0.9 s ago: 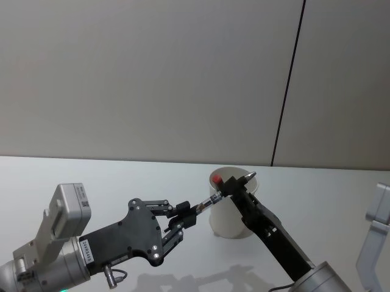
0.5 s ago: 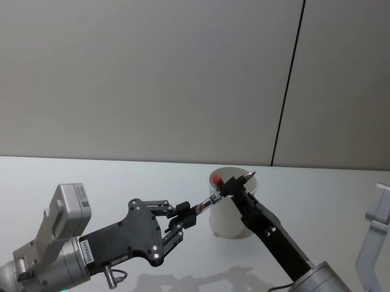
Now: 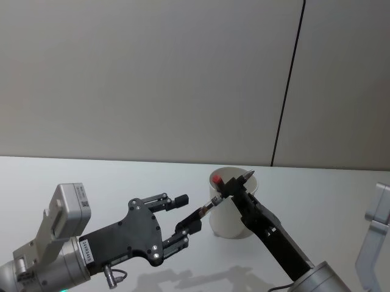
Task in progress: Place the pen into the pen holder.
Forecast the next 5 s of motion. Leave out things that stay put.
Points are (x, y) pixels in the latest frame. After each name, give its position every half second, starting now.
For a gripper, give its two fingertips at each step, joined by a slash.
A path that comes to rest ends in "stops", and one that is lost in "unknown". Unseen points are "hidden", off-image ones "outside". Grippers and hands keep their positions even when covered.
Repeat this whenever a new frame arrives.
black pen with silver tip: (213, 203) (213, 203) (223, 192) (233, 181) (244, 165) (256, 149) (251, 148) (245, 153) (242, 160) (237, 169) (235, 176)
left gripper: (187, 199)/(200, 224) (182, 190)/(205, 235) stops
right gripper: (225, 188)/(235, 179) (225, 188)/(235, 179) (234, 178)/(244, 169) (243, 168)/(254, 159) (252, 151)/(264, 144) (261, 134)/(273, 129) (252, 133)/(263, 129) (243, 137)/(254, 133) (239, 143)/(251, 139) (233, 151)/(245, 147) (226, 156)/(246, 151)

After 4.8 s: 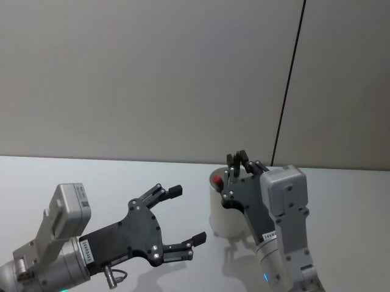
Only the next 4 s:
black pen with silver tip: (235, 176) hidden hidden (225, 198) stops
left gripper: (181, 189)/(205, 237) (181, 189)/(205, 237) (181, 189)/(205, 237) (181, 189)/(205, 237) (180, 188)/(205, 234) (166, 180)/(197, 218) (151, 174)/(186, 204) (130, 171)/(169, 196) (119, 171)/(159, 193)
right gripper: (230, 155)/(242, 151) (221, 158)/(251, 150) (212, 161)/(260, 148) (232, 155)/(282, 144) (240, 158)/(290, 147) (256, 184)/(301, 174) (268, 202)/(310, 192) stops

